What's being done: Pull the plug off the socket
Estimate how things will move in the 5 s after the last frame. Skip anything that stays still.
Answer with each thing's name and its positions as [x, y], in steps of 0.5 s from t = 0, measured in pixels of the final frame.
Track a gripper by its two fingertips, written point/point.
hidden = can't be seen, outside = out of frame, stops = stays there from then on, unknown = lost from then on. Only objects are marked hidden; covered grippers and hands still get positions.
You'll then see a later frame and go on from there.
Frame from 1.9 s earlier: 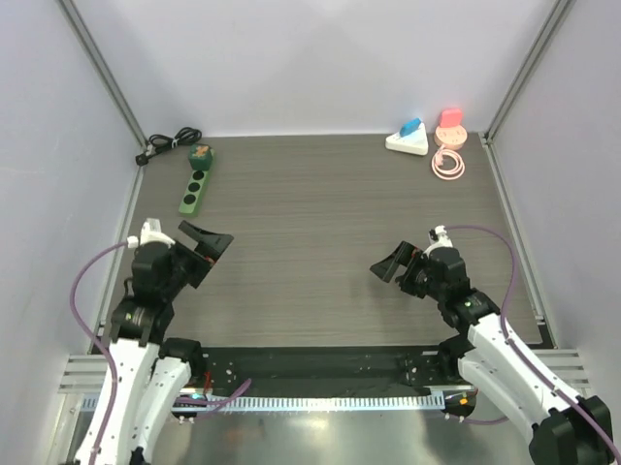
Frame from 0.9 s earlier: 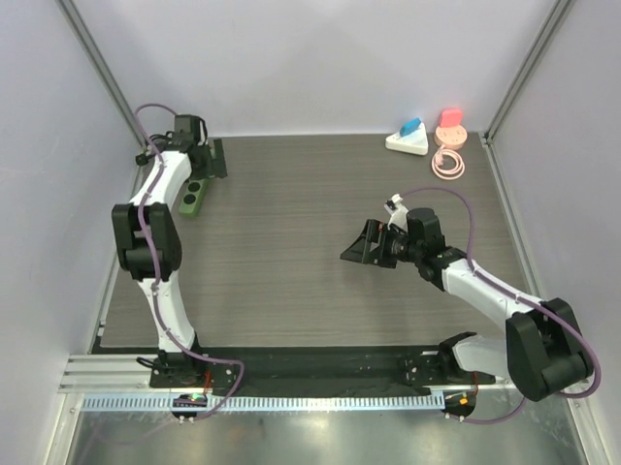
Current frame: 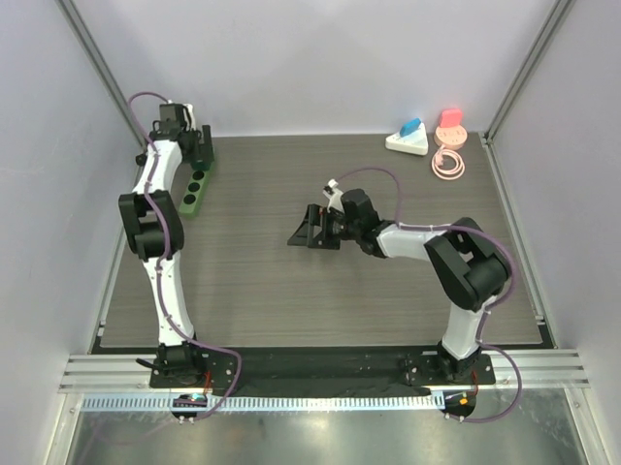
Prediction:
green power strip: [196, 182] [196, 182] [201, 181] [201, 181] [203, 184] [207, 192] [212, 196] stops
dark green cube plug: [201, 157] [201, 157] [205, 156] [205, 156] [206, 159] [208, 167] [215, 171] stops
robot's left gripper: [181, 162]/[210, 159] [192, 162]/[218, 158] [199, 160]/[217, 158] [199, 160]/[218, 158] [200, 163]/[218, 160] [202, 173]/[220, 168] [207, 176]/[225, 173] [210, 177]/[228, 175] stops
robot's right gripper: [289, 242]/[308, 245] [258, 222]/[276, 227] [220, 196]/[236, 200] [210, 200]/[223, 202] [211, 205]/[214, 205] [212, 213]/[214, 213] [199, 195]/[202, 195] [204, 209]/[207, 209] [207, 207]/[210, 207] [212, 208]/[212, 208] [213, 207]/[214, 207]

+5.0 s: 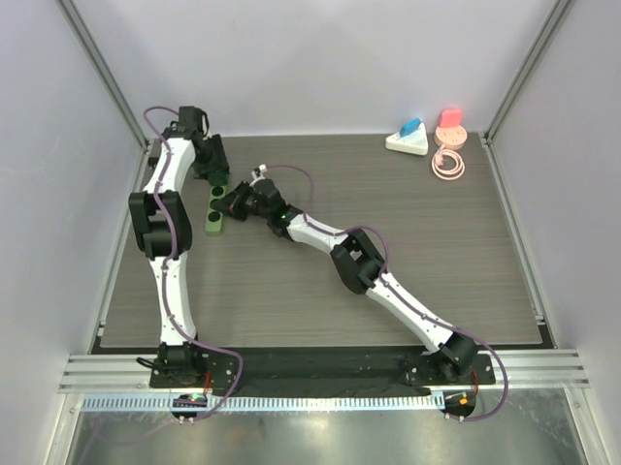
green power strip: [216, 199] [217, 198] [221, 199] [224, 200] [224, 197] [222, 196] [218, 199] [223, 196] [226, 194] stops
robot's left gripper: [211, 178]/[229, 172] [210, 179]/[227, 171] [216, 178]/[234, 173] [216, 180]/[233, 174] [215, 175]/[233, 169] [213, 176]/[231, 170] [208, 179]/[225, 173] [204, 155]/[204, 155] [204, 154]/[226, 142] [217, 172]/[239, 165] [220, 171]/[236, 166]
robot's right gripper: [213, 207]/[214, 207] [214, 204]/[215, 205] [218, 197]/[222, 202] [229, 198]/[236, 203] [221, 197]/[228, 202] [221, 196]/[225, 200] [216, 199]/[219, 205] [223, 194]/[227, 200] [225, 192]/[229, 198] stops

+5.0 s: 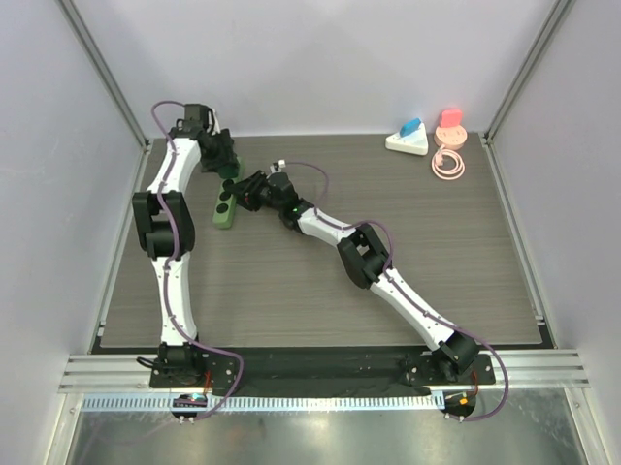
dark green cube plug: [228, 166] [222, 167] [223, 167] [214, 170] [209, 165] [206, 160] [214, 168] [246, 207] [295, 254] [305, 261] [298, 265]
robot's left gripper: [220, 171]/[236, 166] [217, 171]/[234, 165] [214, 170]/[232, 167] [204, 181]/[219, 172] [201, 166]/[217, 157] [200, 160]/[219, 153] [202, 174]/[221, 165] [236, 216]/[253, 208] [285, 260]/[302, 256] [294, 266]/[310, 261] [276, 254]/[302, 249]
robot's right gripper: [227, 191]/[231, 197] [228, 191]/[231, 197] [226, 192]/[230, 198] [223, 198]/[228, 204] [226, 196]/[231, 202] [226, 193]/[231, 199] [220, 183]/[233, 198] [270, 180]/[291, 191] [337, 201]/[363, 207] [359, 228]/[387, 235] [386, 210]/[412, 225]

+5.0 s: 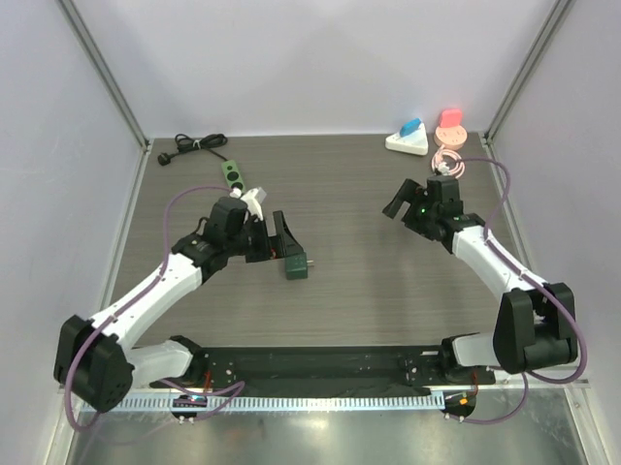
white triangular socket: [408, 140] [408, 140] [408, 140] [408, 140] [405, 139] [406, 139] [407, 138] [397, 151] [383, 162] [384, 164] [377, 169]
blue plug: [410, 127] [410, 127] [410, 127] [410, 126] [407, 124] [408, 126] [408, 125] [397, 140] [379, 150] [380, 152] [374, 156]
robot's left gripper: [276, 254]/[302, 249] [279, 252]/[302, 248] [287, 234]/[312, 231] [294, 231]/[319, 226] [294, 231]/[319, 226] [295, 229]/[319, 224] [294, 229]/[318, 225] [307, 201]/[333, 200] [346, 159]/[372, 162] [355, 170]/[378, 173] [364, 158]/[379, 160]
robot's right gripper: [386, 210]/[412, 225] [427, 173]/[438, 197] [401, 151]/[408, 171] [417, 140]/[422, 159] [412, 142]/[415, 156] [411, 143]/[414, 155] [412, 143]/[413, 151] [401, 159]/[403, 167] [390, 166]/[392, 173] [390, 169]/[391, 176] [384, 177]/[385, 184]

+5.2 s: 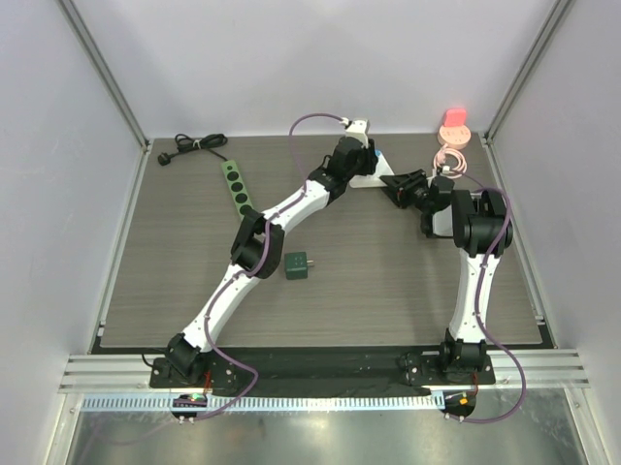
white triangular socket: [374, 171] [372, 173] [368, 173] [366, 172] [365, 172] [367, 172] [373, 164] [381, 154] stops
blue plug: [371, 158] [365, 159] [360, 160] [357, 160] [357, 157] [361, 146] [372, 138] [350, 219] [338, 256] [333, 266] [333, 267]
robot's left gripper: [368, 158]/[377, 159] [368, 158]/[370, 159] [362, 158]/[365, 158] [359, 157]/[362, 157] [358, 158]/[360, 159] [362, 139]/[364, 138] [368, 134]/[370, 134] [348, 219]/[350, 219] [335, 253]/[337, 253] [323, 252]/[339, 251] [314, 240]/[330, 240]
robot's right gripper: [381, 178]/[382, 185] [380, 175]/[382, 183] [376, 173]/[378, 180] [376, 173]/[378, 179] [374, 173]/[377, 180] [379, 171]/[381, 178] [385, 163]/[387, 170] [392, 154]/[394, 160] [393, 156]/[400, 167] [394, 157]/[404, 171] [395, 164]/[407, 178]

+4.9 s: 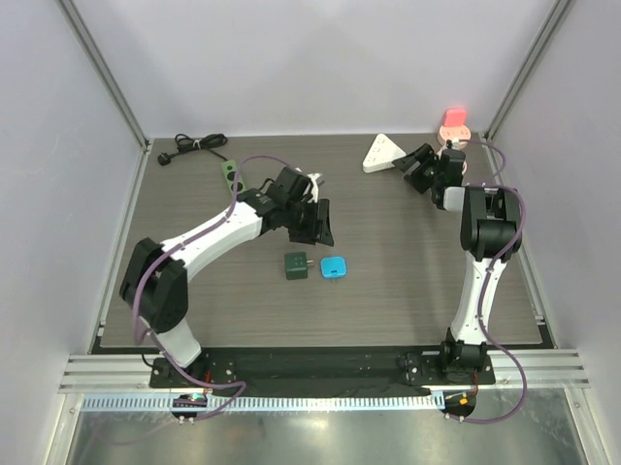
round pink socket with coiled cord: [452, 149] [452, 149] [452, 149] [452, 149] [452, 149] [452, 149] [451, 151] [448, 164] [431, 187] [425, 197] [425, 197]
pink plug: [455, 117] [455, 117] [455, 117] [455, 117] [455, 117] [455, 117] [455, 119] [451, 131] [436, 153] [433, 162] [433, 162]
robot's left gripper: [317, 243]/[333, 243] [302, 254]/[321, 255] [305, 261]/[322, 262] [305, 266]/[320, 267] [313, 263]/[328, 264] [317, 260]/[331, 261] [317, 260]/[330, 261] [317, 259]/[331, 260] [343, 230]/[354, 229] [366, 217]/[374, 216] [375, 208]/[386, 208]
robot's right gripper: [395, 162]/[406, 177] [393, 169]/[407, 183] [411, 177]/[424, 194] [480, 169]/[488, 190] [472, 153]/[480, 167] [453, 157]/[467, 166] [453, 166]/[466, 172] [452, 183]/[461, 188] [433, 205]/[443, 211] [425, 216]/[436, 222] [437, 165]/[449, 176]

